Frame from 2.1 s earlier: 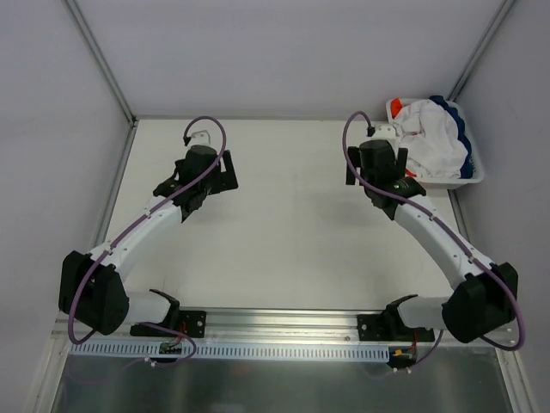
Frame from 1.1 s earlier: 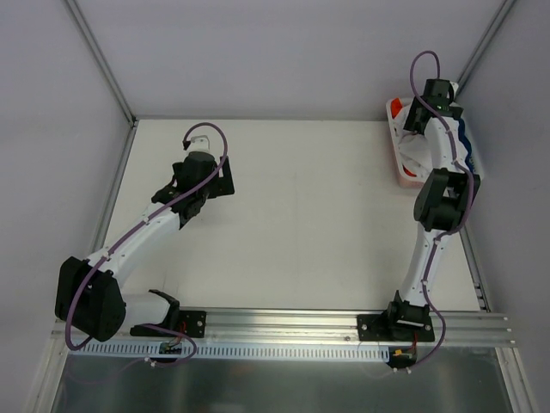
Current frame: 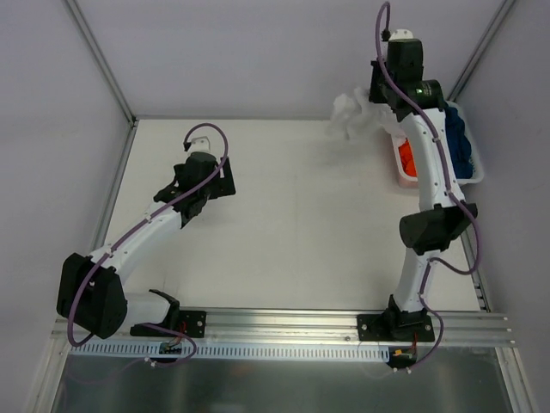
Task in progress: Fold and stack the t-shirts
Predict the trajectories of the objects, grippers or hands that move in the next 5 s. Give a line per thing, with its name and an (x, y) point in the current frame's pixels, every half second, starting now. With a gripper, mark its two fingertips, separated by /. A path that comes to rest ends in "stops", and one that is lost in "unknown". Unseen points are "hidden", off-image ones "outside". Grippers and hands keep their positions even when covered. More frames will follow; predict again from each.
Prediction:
white t-shirt: (378, 116) (346, 141) (314, 166) (309, 184) (337, 220) (337, 220) (337, 220) (337, 220) (337, 220) (335, 219) (320, 214)
robot's left gripper: (199, 187)/(230, 182) (201, 185)/(231, 180) (201, 186)/(231, 181) (202, 189)/(232, 183) (239, 212)/(265, 210) (264, 252)/(288, 253) (277, 257)/(299, 257) (288, 251)/(307, 251) (292, 248)/(303, 249) (289, 246)/(290, 246) (265, 194)/(266, 194)
robot's right gripper: (379, 92)/(379, 92) (384, 71)/(388, 71) (300, 140)/(302, 139) (328, 145)/(331, 145) (339, 193)/(366, 191) (343, 194)/(371, 192) (346, 199)/(374, 197) (346, 198)/(374, 197) (337, 208)/(362, 208) (346, 210)/(346, 210) (369, 163)/(369, 163)

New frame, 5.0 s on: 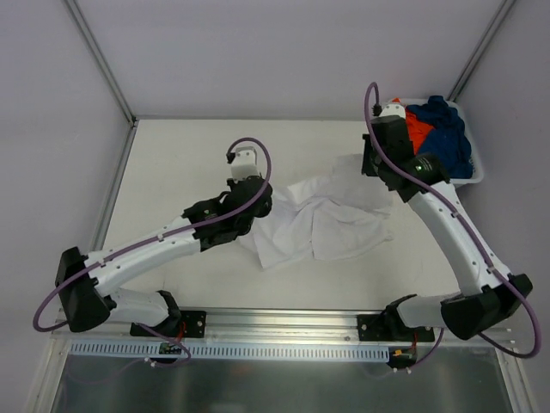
white t-shirt: (320, 213) (317, 214) (314, 215) (311, 215) (300, 216) (289, 214) (279, 200) (279, 200) (280, 201) (280, 203) (282, 206)
robot's left gripper: (261, 191)/(262, 191) (210, 172)/(211, 172) (183, 156)/(184, 156) (190, 166)/(192, 166) (210, 168)/(212, 168) (220, 168)/(221, 168) (200, 129)/(225, 119) (205, 154)/(206, 154) (210, 197)/(211, 197) (211, 223)/(212, 223) (216, 232)/(217, 232)
robot's right gripper: (372, 162)/(372, 162) (408, 159)/(408, 159) (472, 127)/(472, 127) (473, 123)/(473, 123) (383, 136)/(383, 136) (352, 128)/(352, 128) (328, 116)/(355, 115) (327, 137)/(328, 137) (316, 208)/(316, 208) (309, 243)/(309, 243) (319, 260)/(319, 260)

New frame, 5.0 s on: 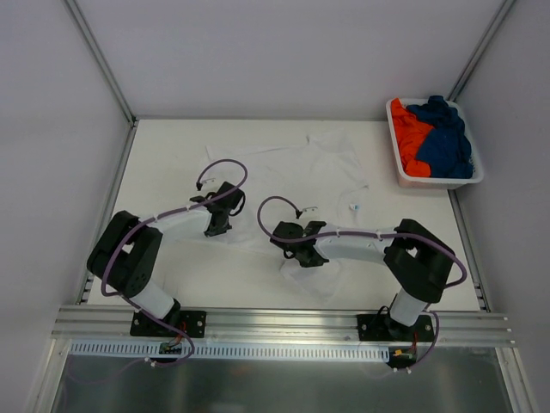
white t-shirt: (281, 205) (287, 217) stops
robot's left gripper: (216, 231)/(216, 231) (229, 253)/(230, 253) (214, 235)/(225, 233) (202, 191)/(204, 190) (209, 183)/(214, 182) (210, 170)/(214, 169) (209, 177)/(213, 176) (210, 175)/(215, 174) (211, 182)/(216, 180) (212, 178)/(213, 177) (210, 156)/(212, 156)
robot's right gripper: (317, 259)/(317, 259) (338, 265)/(338, 265) (331, 261)/(341, 260) (326, 245)/(337, 244) (336, 247)/(347, 247) (335, 246)/(347, 246) (333, 246)/(346, 246) stops

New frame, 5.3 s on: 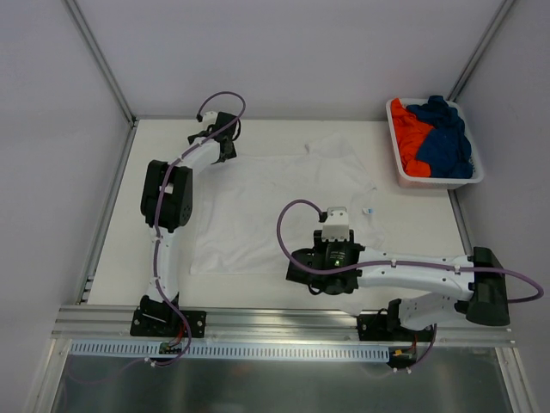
robot's left gripper: (200, 162)/(222, 156) (187, 151)/(213, 140) (191, 158)/(217, 150) (191, 155)/(216, 147) (196, 159)/(221, 152) (196, 158)/(220, 151) (201, 157)/(225, 149) (213, 155)/(216, 154) (212, 158)/(212, 158) (200, 162)/(222, 155) (202, 156)/(225, 149)
robot's right gripper: (329, 248)/(343, 248) (325, 202)/(355, 206) (331, 156)/(356, 160) (346, 143)/(369, 149) (345, 161)/(366, 167) (341, 151)/(361, 156) (336, 148)/(354, 155) (346, 152)/(346, 152) (348, 159)/(348, 159) (340, 138)/(359, 143) (338, 147)/(358, 152)

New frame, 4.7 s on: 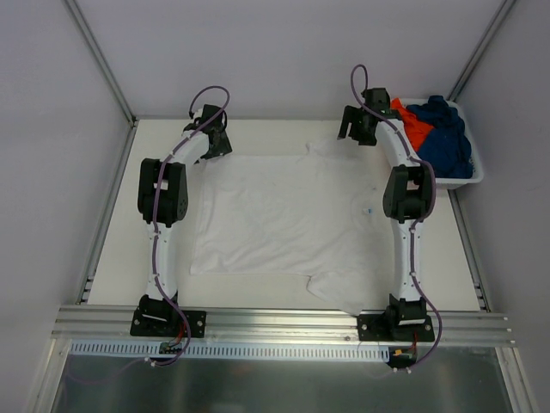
white t-shirt: (290, 219) (290, 219) (290, 219) (290, 219) (290, 220) (290, 222) (290, 226) (290, 231) stops
robot's left gripper: (199, 161)/(222, 154) (205, 156)/(224, 150) (213, 155)/(218, 153) (215, 155)/(216, 155) (210, 161)/(211, 161) (201, 156)/(202, 155) (193, 175)/(194, 174) (190, 181)/(191, 181) (190, 198)/(192, 198) (180, 198)/(207, 190) (207, 189)/(216, 187)
robot's right gripper: (340, 139)/(360, 144) (342, 148)/(354, 150) (345, 151)/(345, 151) (344, 155)/(344, 155) (344, 158)/(344, 158) (346, 150)/(346, 150) (348, 175)/(348, 175) (357, 176)/(357, 176) (356, 201)/(356, 201) (347, 200)/(366, 200) (340, 190)/(340, 190)

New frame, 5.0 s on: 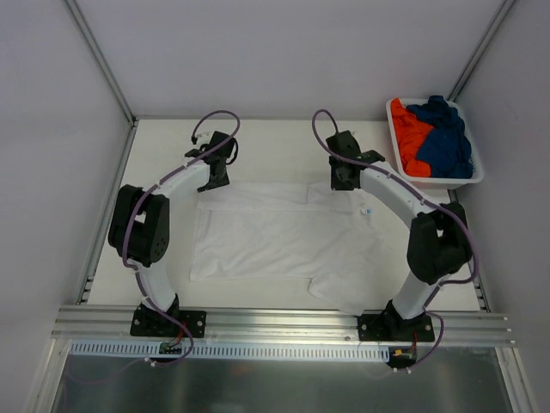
white t-shirt: (290, 235) (290, 235) (290, 235) (289, 232) (289, 223) (288, 212) stops
robot's left gripper: (205, 188)/(217, 184) (210, 205)/(227, 202) (212, 226)/(230, 224) (219, 218)/(235, 216) (219, 209)/(235, 207) (219, 196)/(234, 193) (201, 189)/(233, 180) (188, 249)/(218, 243) (188, 252)/(217, 244) (187, 253)/(217, 245) (192, 251)/(219, 244)
robot's right gripper: (342, 187)/(342, 187) (332, 214)/(332, 214) (331, 238)/(332, 238) (321, 227)/(321, 227) (321, 217)/(321, 217) (319, 198)/(319, 198) (321, 185)/(337, 184) (334, 243)/(349, 242) (343, 256)/(358, 256) (349, 267)/(365, 268) (346, 263)/(361, 264)

